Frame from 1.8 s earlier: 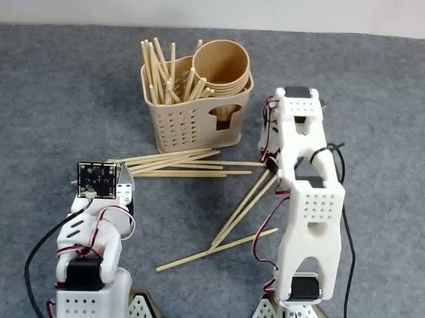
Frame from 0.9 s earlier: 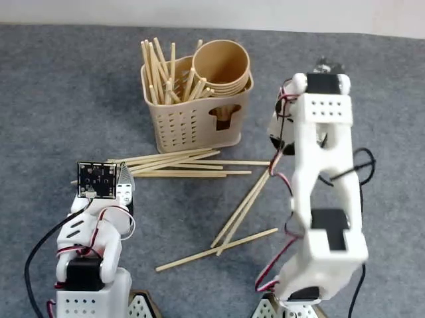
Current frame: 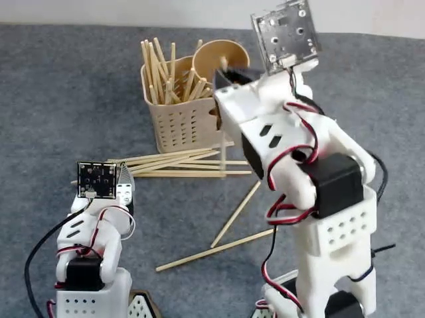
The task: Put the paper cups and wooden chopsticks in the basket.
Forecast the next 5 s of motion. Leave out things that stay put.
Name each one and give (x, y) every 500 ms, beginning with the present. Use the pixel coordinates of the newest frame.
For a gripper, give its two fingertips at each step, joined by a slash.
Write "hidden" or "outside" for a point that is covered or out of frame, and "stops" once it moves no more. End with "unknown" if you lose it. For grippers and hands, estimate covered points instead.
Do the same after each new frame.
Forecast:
wooden chopstick: (223, 131) (185, 32) (172, 74) (172, 106) (173, 111) stops
wooden chopstick: (243, 205) (243, 205) (243, 205) (243, 205) (243, 205) (243, 205) (243, 205) (243, 205) (252, 209) (262, 213) (258, 210)
wooden chopstick: (216, 250) (216, 250) (216, 250) (216, 250) (216, 250) (216, 250) (216, 250) (216, 250) (219, 255) (222, 261) (224, 266)
right gripper: (218, 69)/(227, 68) (196, 0)/(203, 0) (171, 24)/(177, 22) (166, 63)/(178, 58) (174, 67)/(194, 57) (218, 102)/(237, 94) (267, 150)/(286, 148) (266, 166)/(283, 166) (269, 164)/(280, 165) (272, 163)/(278, 164) (274, 160)/(279, 161)

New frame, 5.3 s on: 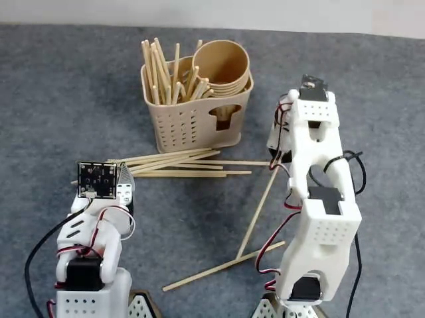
wooden chopstick: (259, 207) (264, 207) (252, 197) (222, 108) (202, 42) (184, 46) (174, 85) (174, 95) stops
left gripper: (120, 163)/(124, 162) (120, 163)/(124, 162) (120, 163)/(124, 162) (120, 163)/(124, 162) (120, 163)/(124, 162) (120, 163)/(124, 162) (120, 163)/(124, 162) (118, 163)/(127, 162) (116, 163)/(130, 162) (123, 168)/(142, 170) (164, 191)/(185, 208)
right gripper: (277, 156)/(282, 158) (284, 150)/(289, 151) (269, 139)/(275, 141) (236, 54)/(244, 55) (225, 4)/(234, 4) (197, 0)/(204, 0) (170, 45)/(179, 43) (194, 75)/(202, 74) (231, 99)/(236, 98) (268, 122)/(272, 120) (311, 137)/(315, 136)

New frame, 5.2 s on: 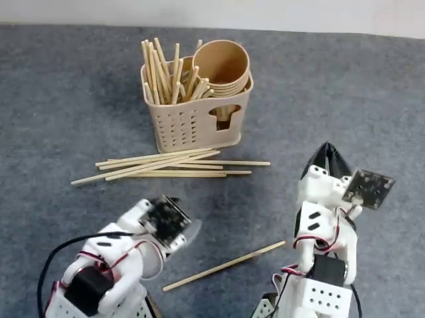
wooden chopstick: (224, 266) (224, 266) (224, 266) (223, 264) (208, 246) hidden hidden hidden hidden hidden hidden
left gripper: (178, 199)/(200, 221) (204, 244)/(215, 267) (212, 252)/(220, 273) (213, 255)/(220, 270) (211, 238)/(217, 250) (210, 225)/(217, 236) (212, 214)/(220, 225) (215, 206)/(223, 217) (219, 206)/(224, 213) (219, 202)/(222, 206) (199, 176)/(203, 179)
right gripper: (325, 142)/(329, 142) (331, 139)/(335, 139) (331, 139)/(335, 139) (331, 139)/(335, 139) (332, 139)/(335, 139) (333, 139)/(337, 139) (336, 140)/(340, 140) (339, 141)/(342, 141) (340, 142)/(344, 142) (341, 142)/(345, 142) (332, 142)/(335, 142)

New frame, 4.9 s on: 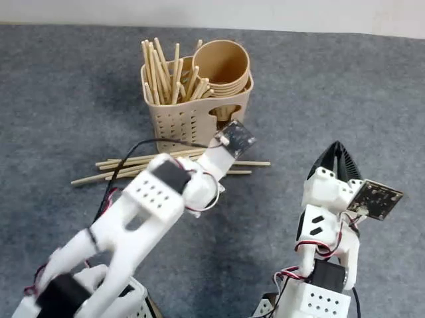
wooden chopstick: hidden hidden (166, 113) (158, 48) (166, 67) (162, 100) (161, 106) stops
left gripper: (201, 182)/(205, 185) (190, 140)/(195, 143) (166, 71)/(175, 72) (149, 9)/(158, 9) (161, 37)/(174, 37) (148, 62)/(179, 63) (138, 101)/(167, 108) (151, 144)/(175, 155) (181, 158)/(197, 172) (195, 160)/(208, 175) (209, 164)/(217, 178)
right gripper: (336, 141)/(339, 141) (304, 146)/(307, 146) (297, 145)/(300, 145) (283, 147)/(287, 147) (283, 147)/(287, 147) (283, 147)/(287, 147) (286, 147)/(290, 147) (303, 145)/(307, 145) (324, 140)/(327, 140) stops

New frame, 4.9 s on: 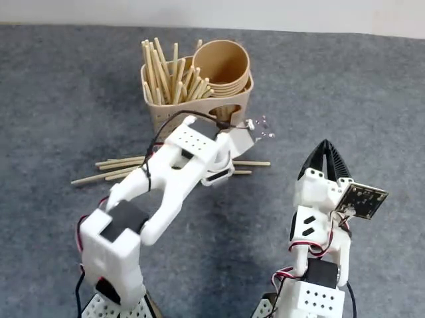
wooden chopstick: (193, 172) (194, 180) hidden hidden hidden hidden (202, 81) (171, 53) (144, 33) (154, 48) (157, 65)
wooden chopstick: (168, 175) (171, 189) hidden hidden hidden hidden (186, 111) (165, 81) (147, 53) (151, 63) (153, 79)
left gripper: (207, 162)/(216, 178) (216, 172)/(221, 179) (215, 172)/(218, 178) (210, 170)/(214, 175) (205, 168)/(209, 173) (210, 126)/(216, 130) (214, 44)/(223, 50) (174, 13)/(185, 15) (118, 0)/(127, 0) (133, 0)/(141, 0) (140, 23)/(155, 25)

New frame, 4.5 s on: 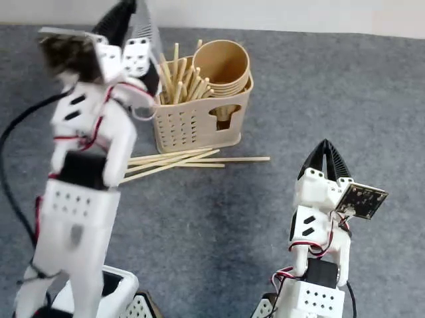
wooden chopstick: (154, 48) (157, 65) (160, 82) (161, 89) stops
wooden chopstick: (151, 63) (153, 79) (154, 96) (153, 103) stops
wooden chopstick: (131, 171) (131, 171) (131, 171) (131, 171) (131, 171) (131, 171) (131, 171) (130, 170) (125, 174) (114, 178) (94, 160)
wooden chopstick: (163, 168) (163, 168) (163, 168) (163, 168) (163, 168) (163, 168) (163, 168) (163, 172) (166, 191) stops
wooden chopstick: (153, 157) (153, 157) (153, 157) (153, 157) (153, 157) (153, 157) (155, 157) (160, 158) (164, 167) (175, 157) (176, 160)
left gripper: (133, 0)/(141, 0) (140, 23)/(155, 25) (147, 46)/(168, 49) (135, 86)/(158, 92) (106, 134)/(125, 144) (90, 164)/(104, 176) (100, 169)/(111, 180) (103, 171)/(109, 180) (104, 179)/(107, 184) (91, 184)/(94, 189) (72, 172)/(76, 177)
right gripper: (324, 140)/(327, 140) (318, 139)/(321, 139) (311, 138)/(315, 138) stops

